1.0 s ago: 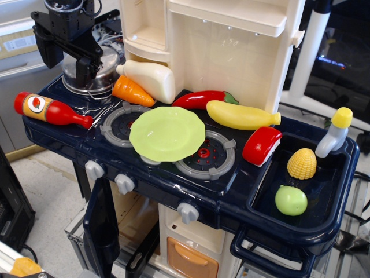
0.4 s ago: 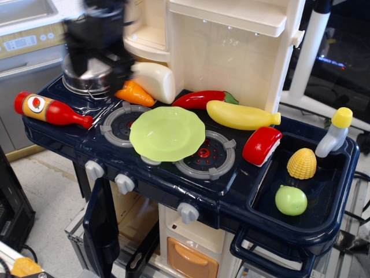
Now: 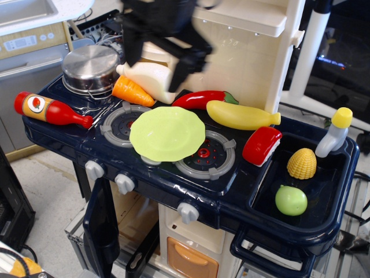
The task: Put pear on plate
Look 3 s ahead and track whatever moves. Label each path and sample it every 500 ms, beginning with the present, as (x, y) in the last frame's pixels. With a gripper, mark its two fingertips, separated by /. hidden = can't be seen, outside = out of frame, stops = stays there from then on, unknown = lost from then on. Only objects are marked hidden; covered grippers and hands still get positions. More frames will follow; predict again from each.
green toy pear: (291, 200) (291, 200) (291, 200) (291, 200) (291, 200) (291, 195) (290, 168)
black robot gripper: (131, 65)/(172, 92) (218, 123)/(263, 145) (285, 171)/(334, 188) (284, 179)/(331, 193) (271, 207)/(314, 216) (270, 199)/(312, 207) (268, 173)/(309, 184)

